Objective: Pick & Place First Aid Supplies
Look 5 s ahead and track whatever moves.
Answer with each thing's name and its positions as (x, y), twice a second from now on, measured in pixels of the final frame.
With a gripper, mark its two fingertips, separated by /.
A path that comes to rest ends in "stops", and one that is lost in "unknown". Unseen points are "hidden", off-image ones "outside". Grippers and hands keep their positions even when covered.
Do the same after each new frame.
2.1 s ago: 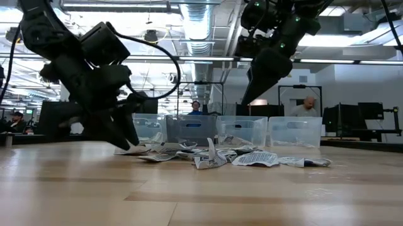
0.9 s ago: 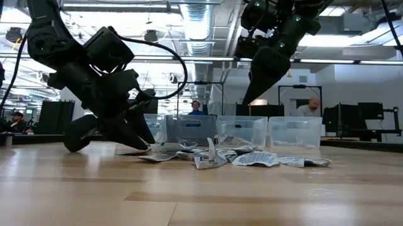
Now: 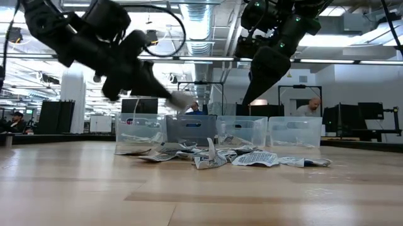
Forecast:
white printed sachet: (180, 101) (179, 69) (184, 44) (185, 33) (186, 29) (188, 36) (234, 104) (233, 134) (233, 140) stops
robot's left gripper: (171, 97)/(171, 97) (171, 65)/(171, 65) (176, 42)/(176, 41) (176, 28)/(176, 28) (176, 27)/(176, 26) (175, 18)/(174, 13) (173, 20)/(171, 14) (172, 20)/(171, 14) (168, 50)/(167, 45) (139, 105)/(135, 103) (139, 141)/(132, 144)
robot's right gripper: (244, 104)/(244, 104) (243, 103)/(242, 104) (211, 72)/(212, 75) (190, 21)/(192, 26) (193, 29)/(193, 30) (195, 37)/(195, 37) (236, 98)/(236, 98) (236, 99)/(240, 100) (230, 96)/(234, 96) (226, 93)/(229, 93) (228, 95)/(230, 95)

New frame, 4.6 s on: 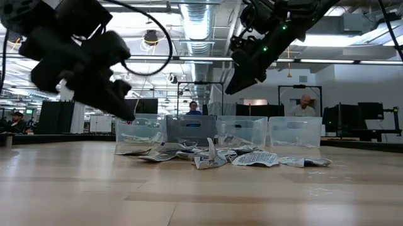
square off-white packet: (132, 151) (133, 152) (133, 152) (132, 153) (137, 125) (147, 93) (159, 79) (174, 79) hidden hidden hidden
robot's left gripper: (133, 116)/(129, 116) (144, 146)/(135, 150) (145, 150)/(135, 156) (134, 157)/(133, 157) (138, 115)/(138, 115) (152, 72)/(152, 72) (164, 59)/(164, 59) (177, 67)/(177, 67) (186, 82)/(186, 82) (188, 82)/(190, 81) (197, 80)/(197, 77)
robot's right gripper: (226, 93)/(229, 93) (229, 95)/(230, 95) (228, 94)/(229, 94) (227, 94)/(229, 94) (226, 93)/(228, 93) (224, 90)/(225, 90) (215, 80)/(216, 81) (215, 79)/(217, 81) (232, 95)/(233, 97) stops

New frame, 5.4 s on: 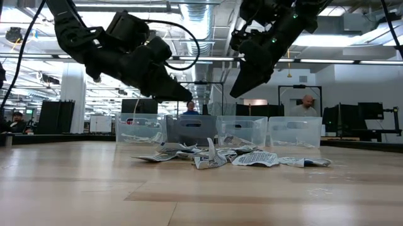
small white packet: (193, 149) (193, 149) (193, 149) (194, 148) (196, 105) (191, 95) (187, 87) hidden hidden hidden hidden
robot's left gripper: (192, 97)/(190, 95) (193, 129)/(192, 128) (189, 155)/(188, 156) (188, 155)/(187, 155) (194, 103)/(194, 104) (190, 78)/(190, 78) (181, 87)/(182, 87) (181, 85)/(184, 84) (177, 80)/(177, 78) (141, 78)/(140, 73) (135, 75)/(133, 69)
robot's right gripper: (232, 95)/(233, 96) (232, 94)/(234, 95) (235, 95)/(236, 97) (235, 95)/(236, 97) (235, 95)/(236, 97) (234, 95)/(236, 97) (235, 96)/(238, 97) (232, 95)/(235, 97) (252, 101)/(253, 101) (269, 109)/(269, 111) (246, 137)/(248, 138)

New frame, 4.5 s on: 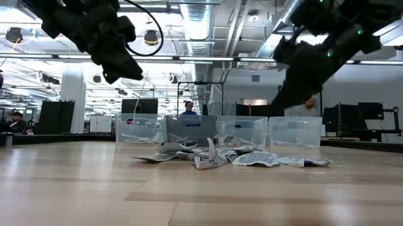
white wipe packet: (238, 149) (236, 147) (235, 145) (233, 148) (233, 149) (232, 137) (231, 123) (229, 109) (235, 100) (241, 91) (241, 92)
robot's left gripper: (141, 78)/(140, 73) (135, 75)/(133, 69) (135, 75)/(133, 68) (135, 75)/(133, 68) (136, 76)/(135, 70) (136, 76)/(135, 70) (136, 76)/(135, 70) (136, 76)/(135, 70) (137, 77)/(135, 71) (139, 78)/(138, 73) (140, 80)/(140, 75)
robot's right gripper: (269, 109)/(269, 111) (246, 137)/(248, 138) (243, 158)/(245, 160) (245, 146)/(245, 146) (238, 113)/(238, 113) (245, 153)/(247, 154) (249, 158)/(249, 158) (239, 110)/(239, 110) (244, 77)/(244, 77) (247, 79)/(247, 79) (254, 96)/(254, 96)

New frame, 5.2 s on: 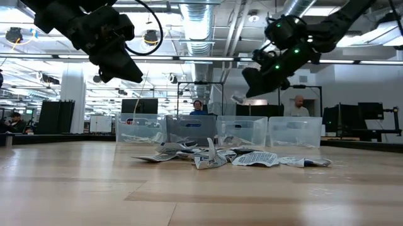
white wipe packet: (238, 98) (234, 139) stops
white and blue packet: (246, 151) (246, 151) (246, 151) (245, 149) (244, 147) (264, 150) (280, 151) (281, 151) (286, 151) (261, 151) (254, 151)
robot's left gripper: (140, 80)/(140, 76) (141, 80)/(140, 76) (141, 80)/(140, 76) (140, 80)/(140, 76) (140, 80)/(140, 76) (140, 80)/(140, 76) (133, 93)/(132, 89) stops
robot's right gripper: (246, 97)/(247, 97) (239, 97)/(241, 97) (233, 75)/(233, 76) (249, 130)/(247, 131) (258, 172)/(256, 171) (264, 151)/(264, 151) (252, 95)/(252, 95) (272, 146)/(269, 143) (281, 165)/(280, 164) (263, 110)/(263, 110) (248, 44)/(248, 44)

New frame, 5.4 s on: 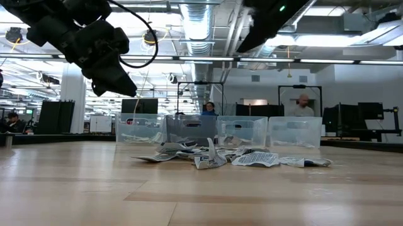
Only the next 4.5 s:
robot's left gripper: (135, 94)/(135, 90) (136, 93)/(136, 88) (137, 92)/(137, 88) (136, 91)/(135, 86) (118, 80)/(117, 74) (136, 68)/(135, 60) (162, 84)/(164, 76) (159, 69)/(158, 59) (137, 70)/(131, 59) (140, 65)/(135, 55)
robot's right gripper: (238, 54)/(238, 54) (240, 106)/(240, 106) (238, 108)/(239, 107) (230, 63)/(230, 64) (275, 31)/(273, 34) (287, 76)/(283, 78) (312, 100)/(308, 100) (307, 99)/(301, 100) (323, 119)/(315, 122) (320, 140)/(312, 139)

